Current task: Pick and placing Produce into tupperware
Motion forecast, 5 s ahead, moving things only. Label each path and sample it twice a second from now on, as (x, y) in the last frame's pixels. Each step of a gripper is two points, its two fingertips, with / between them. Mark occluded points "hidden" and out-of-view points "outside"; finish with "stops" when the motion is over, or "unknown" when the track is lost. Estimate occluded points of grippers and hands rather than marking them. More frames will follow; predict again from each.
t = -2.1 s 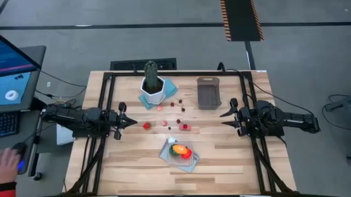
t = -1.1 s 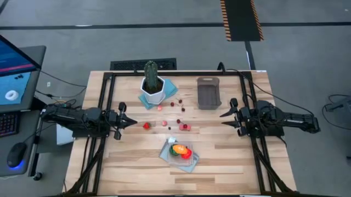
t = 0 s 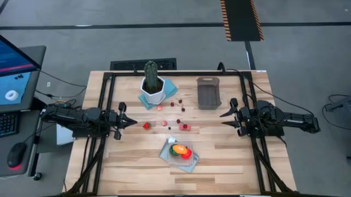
robot's left gripper: (138, 123)/(138, 123) (136, 121)/(136, 121) (133, 116)/(133, 116) (133, 112)/(133, 112) (133, 112)/(133, 112) (137, 115)/(137, 115) (138, 118)/(138, 118) stops
robot's right gripper: (221, 123)/(220, 117) (224, 120)/(222, 115) (226, 100)/(226, 95) (219, 111)/(218, 107) (200, 127)/(201, 122) (191, 142)/(192, 137) (187, 152)/(191, 142) (184, 152)/(186, 140) (179, 152)/(181, 141) (179, 154)/(181, 142) (180, 151)/(183, 140)

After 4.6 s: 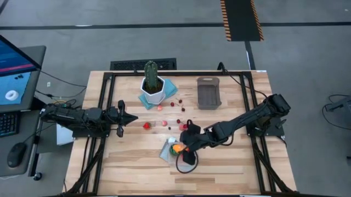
orange toy mango: (180, 148) (180, 148) (188, 130) (198, 121) (200, 117) hidden (199, 117) stops
robot's right gripper: (179, 153)/(181, 141) (180, 152)/(183, 140) (181, 155)/(185, 140) (180, 150)/(184, 137) (179, 141)/(186, 129) (182, 130)/(189, 119) (180, 121)/(186, 111) (183, 117)/(189, 106) (183, 117)/(189, 107) stops

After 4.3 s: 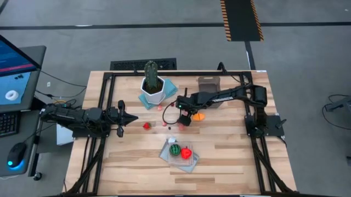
robot's right gripper: (184, 118)/(189, 108) (184, 116)/(188, 109) (186, 115)/(188, 111) (182, 115)/(183, 112) (189, 105)/(191, 103) (205, 93)/(207, 91) (211, 93)/(213, 92) (207, 94)/(212, 90) (203, 100)/(209, 93) (199, 113)/(200, 104) (195, 117)/(194, 108)

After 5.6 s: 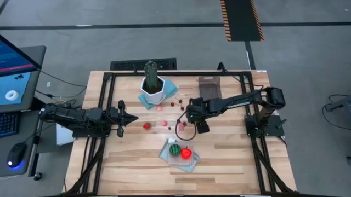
robot's right gripper: (196, 122)/(195, 113) (199, 124)/(197, 115) (201, 124)/(199, 115) (201, 124)/(199, 116) (200, 124)/(199, 118) (199, 126)/(198, 122) (197, 127)/(196, 122) (194, 123)/(194, 119) (195, 121)/(195, 121) (191, 129)/(190, 119) (192, 130)/(192, 120)

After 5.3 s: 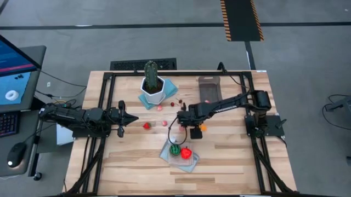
orange toy mango: (201, 127) hidden (203, 127) (203, 126) (203, 126) hidden hidden hidden (212, 88) (213, 84) hidden
robot's right gripper: (193, 129)/(193, 120) (199, 128)/(199, 119) (203, 128)/(203, 119) (203, 129)/(202, 121) (203, 129)/(202, 122) (201, 128)/(201, 121) (203, 119)/(202, 112) (204, 106)/(204, 99) (208, 91)/(210, 84) (206, 94)/(208, 86) (193, 116)/(194, 107)

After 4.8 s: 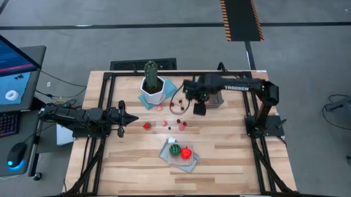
robot's right gripper: (198, 107)/(199, 99) (188, 124)/(188, 115) (187, 129)/(188, 120) (185, 131)/(186, 122) (185, 129)/(186, 121) (172, 128)/(173, 119) (169, 128)/(169, 119) (167, 129)/(168, 120) (164, 130)/(167, 122) (165, 134)/(169, 125) (166, 135)/(169, 125)

